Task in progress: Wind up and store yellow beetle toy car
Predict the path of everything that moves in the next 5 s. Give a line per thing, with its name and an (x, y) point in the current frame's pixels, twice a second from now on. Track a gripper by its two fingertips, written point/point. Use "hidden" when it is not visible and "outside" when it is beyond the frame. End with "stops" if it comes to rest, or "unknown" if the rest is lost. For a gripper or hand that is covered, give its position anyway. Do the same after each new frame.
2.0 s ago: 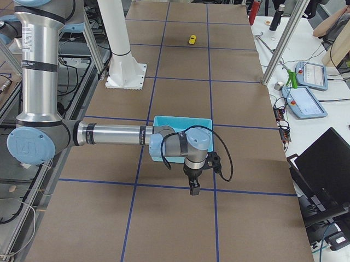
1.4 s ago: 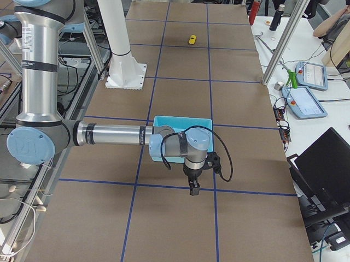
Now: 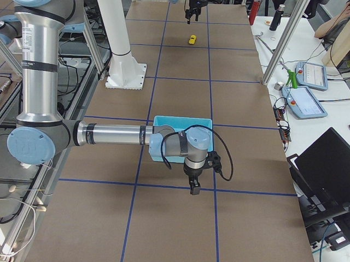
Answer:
robot's left gripper: (195, 22)/(187, 25) (188, 30)/(179, 32) (191, 31)/(181, 32) (193, 32)/(183, 32) (195, 33)/(184, 33) (196, 33)/(186, 32) (196, 37)/(186, 35) stops

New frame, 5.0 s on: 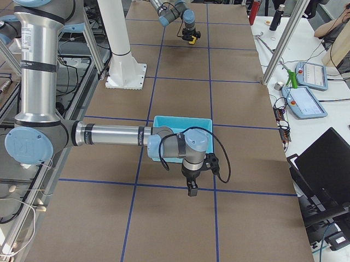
robot's left gripper: (196, 39)/(186, 37) (195, 40)/(186, 38) (195, 41)/(186, 39) (195, 41)/(186, 39) (195, 41)/(186, 40) (194, 41)/(187, 40) (194, 41)/(189, 40) (200, 37)/(195, 37) (199, 35)/(194, 35) (197, 35)/(192, 35) (195, 36)/(190, 35)

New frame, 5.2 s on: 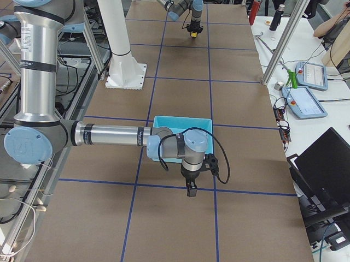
yellow beetle toy car: (194, 33) (193, 33) (193, 33) (192, 32) (191, 31) (190, 30) (190, 29) (189, 29) stops
robot's left gripper: (195, 36)/(190, 35) (195, 36)/(190, 35) (194, 35)/(189, 35) (193, 34)/(188, 33) (192, 33)/(187, 33) (191, 33)/(186, 32) (191, 32)/(186, 31) (191, 31)/(186, 30) stops

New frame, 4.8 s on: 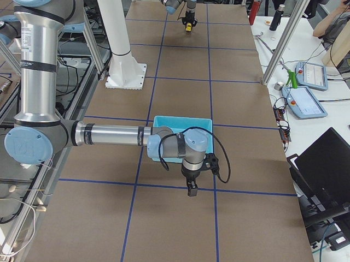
yellow beetle toy car: (189, 27) (189, 26) (189, 25) (188, 25) (188, 25) (185, 33) (179, 45) (167, 71) (159, 89) (157, 95) (154, 101)
robot's left gripper: (190, 30)/(185, 29) (190, 29)/(185, 28) (190, 28)/(185, 27) (189, 28)/(185, 27) (190, 27)/(185, 26) (191, 27)/(184, 25) (192, 25)/(184, 24) (193, 25)/(184, 23) (196, 20)/(187, 19) (201, 10)/(192, 12) (202, 9)/(195, 13)
robot's right gripper: (186, 176)/(190, 194) (186, 176)/(190, 194) (186, 176)/(190, 194) (185, 176)/(190, 194) (185, 177)/(190, 195) (185, 177)/(190, 195) (185, 177)/(190, 195) (186, 176)/(190, 194) (186, 176)/(190, 194) (188, 175)/(192, 192) (191, 171)/(197, 189)

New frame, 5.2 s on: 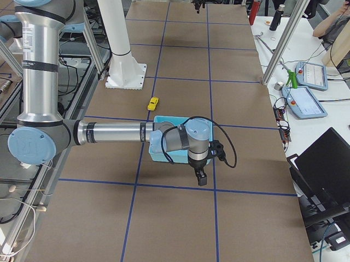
robot's left gripper: (202, 9)/(198, 14) (205, 2)/(204, 7) outside/(197, 1) outside/(195, 0) outside/(196, 1) outside/(194, 2) outside/(192, 2) outside/(192, 2) outside/(192, 2) outside outside
robot's right gripper: (194, 165)/(201, 182) (198, 138)/(208, 152) (196, 113)/(208, 124) (187, 94)/(200, 104) (173, 83)/(185, 92) (162, 86)/(173, 94) (150, 92)/(162, 97) (143, 98)/(155, 102) (145, 101)/(157, 105) (149, 102)/(159, 105) (150, 101)/(158, 104)

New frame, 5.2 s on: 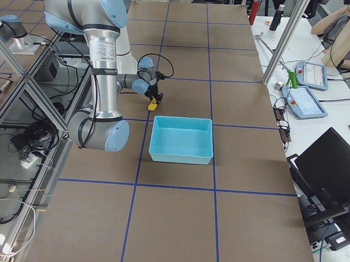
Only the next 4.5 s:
yellow beetle toy car: (153, 104) (163, 103) (172, 103) (180, 119) (188, 135) (190, 141) (189, 141) (189, 141) hidden hidden
robot's right gripper: (151, 102)/(158, 104) (160, 99)/(165, 102) (176, 99)/(182, 102) (183, 114)/(190, 117) (186, 127)/(193, 131) (185, 125)/(197, 132) (190, 138)/(202, 151) (196, 175)/(202, 194) (203, 172)/(203, 193) (204, 171)/(201, 191)

